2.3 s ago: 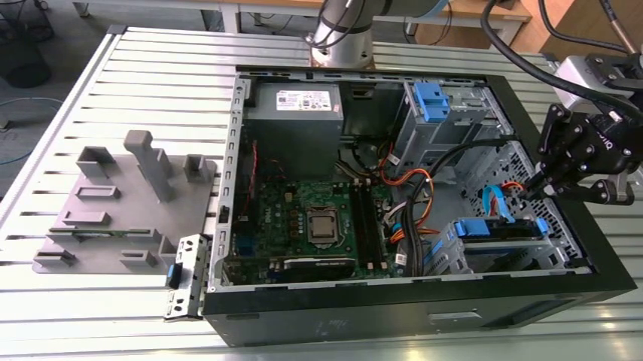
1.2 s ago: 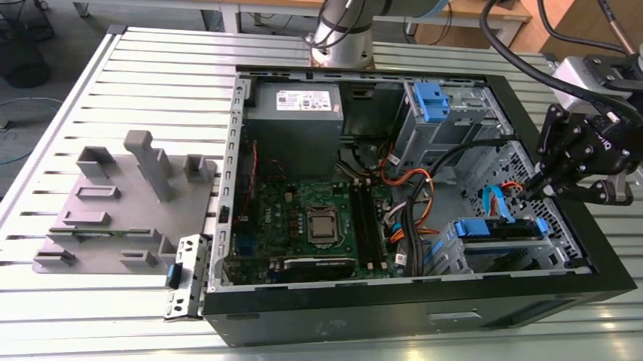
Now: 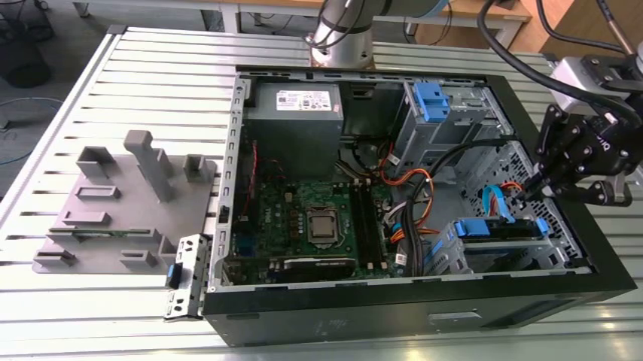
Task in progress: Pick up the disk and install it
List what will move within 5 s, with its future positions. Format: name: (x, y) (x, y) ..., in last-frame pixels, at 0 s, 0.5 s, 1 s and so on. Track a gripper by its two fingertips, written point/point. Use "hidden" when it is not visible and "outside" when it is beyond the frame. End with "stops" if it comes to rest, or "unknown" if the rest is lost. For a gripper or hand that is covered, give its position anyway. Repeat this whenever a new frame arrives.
black power connector with orange wires: (520, 195) (522, 195) (524, 196) (525, 197) (525, 199) (526, 202) (526, 205) (526, 208) (527, 210) stops
gripper: (532, 191)/(534, 195) (533, 191)/(535, 196) (535, 189)/(538, 193) (537, 191)/(539, 196) (536, 194)/(538, 199) (535, 197)/(537, 202) (536, 201)/(538, 205) (535, 203)/(538, 208) (536, 205)/(538, 210) stops

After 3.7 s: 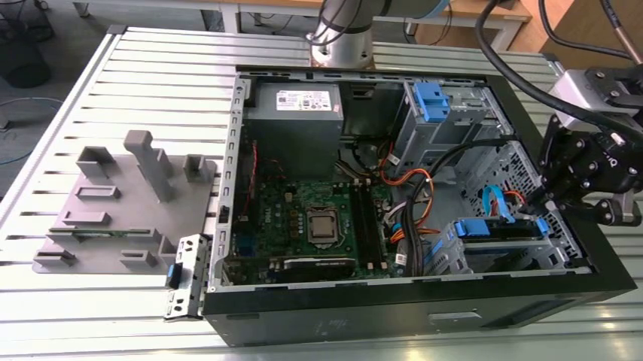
black power connector with orange wires: (526, 209) (527, 211) (527, 214) (528, 216) (528, 219) (528, 221) stops
gripper: (535, 204)/(538, 209) (537, 206)/(539, 211) (536, 206)/(538, 212) (535, 209)/(538, 214) (537, 214)/(539, 219) (537, 216)/(539, 221) (535, 218)/(537, 223) stops

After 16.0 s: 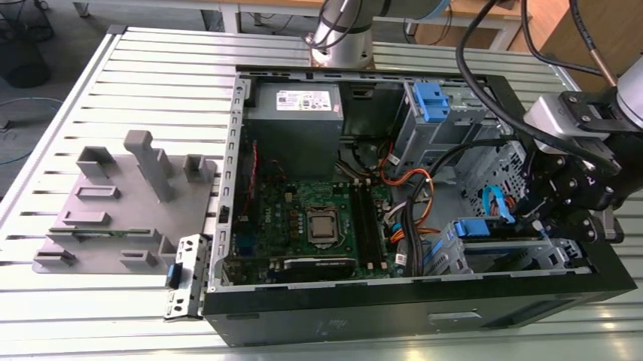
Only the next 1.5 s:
gripper: (520, 213)/(526, 228) (522, 211)/(529, 226) (527, 206)/(534, 222) (532, 202)/(539, 217)

